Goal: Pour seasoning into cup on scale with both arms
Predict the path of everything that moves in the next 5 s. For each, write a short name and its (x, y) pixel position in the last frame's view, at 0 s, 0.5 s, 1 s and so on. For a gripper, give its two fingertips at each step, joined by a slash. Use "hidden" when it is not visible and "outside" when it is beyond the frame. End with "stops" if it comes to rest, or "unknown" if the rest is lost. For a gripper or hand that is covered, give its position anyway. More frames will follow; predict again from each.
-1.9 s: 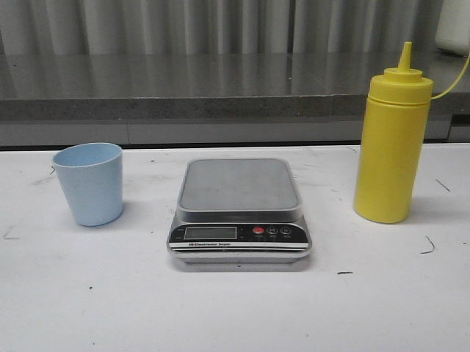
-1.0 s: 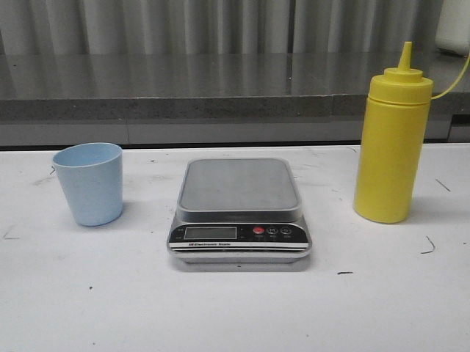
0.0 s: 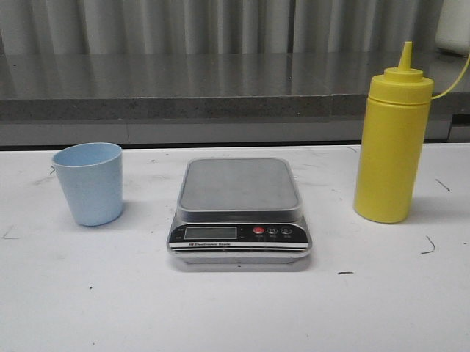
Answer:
light blue plastic cup: (90, 183) (90, 183) (90, 183) (90, 183) (90, 183) (102, 169) (163, 101) (227, 119) (239, 143) (238, 147) (238, 147)
robot's left gripper: outside outside outside outside/(22, 117) (44, 170)/(84, 171) (64, 184)/(79, 184) (127, 108)/(129, 108) (219, 109)/(221, 109) (221, 144)/(223, 144) (205, 135)/(236, 138) (126, 32)/(165, 30)

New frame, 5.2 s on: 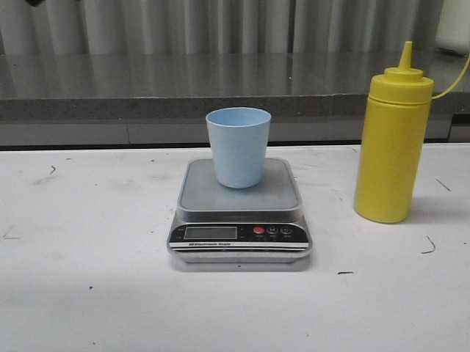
yellow squeeze bottle: (393, 141) (393, 141) (393, 141) (393, 141) (393, 141) (393, 141) (393, 141) (393, 141) (390, 109) (386, 70) (363, 60)
robot's left gripper: (57, 7)/(99, 5) outside outside stops
robot's right gripper: outside outside outside outside (447, 130)/outside (378, 175)/(433, 166) (370, 175)/(421, 168) (342, 169)/(388, 163) (344, 158)/(380, 154) (354, 101)/(388, 84) (354, 99)/(362, 65)

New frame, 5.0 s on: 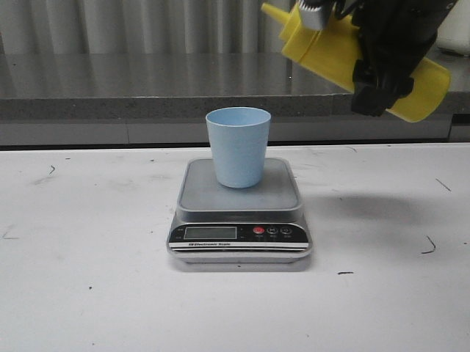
yellow squeeze bottle: (363, 60) (340, 55) (336, 45) (358, 30) (398, 44) (436, 83) (430, 84) (411, 113) (406, 132) (411, 133) (411, 133)
robot's right gripper: (354, 99)/(363, 65) (351, 76)/(336, 41) (347, 53)/(327, 19) (319, 66)/(330, 27) (356, 66)/(390, 38) (409, 111)/(445, 99) (387, 115)/(417, 105) (365, 138)/(394, 131) (362, 156)/(391, 148) (376, 152)/(417, 145) (419, 166)/outside

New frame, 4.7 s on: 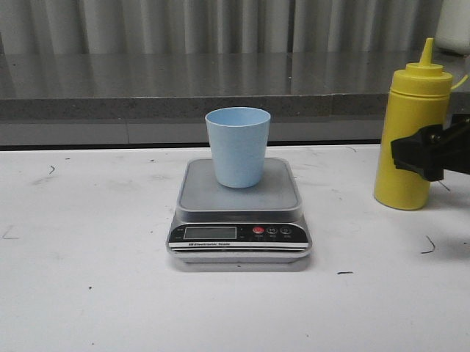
robot's right gripper: (396, 149)/(441, 142) (445, 176)/outside outside outside stops

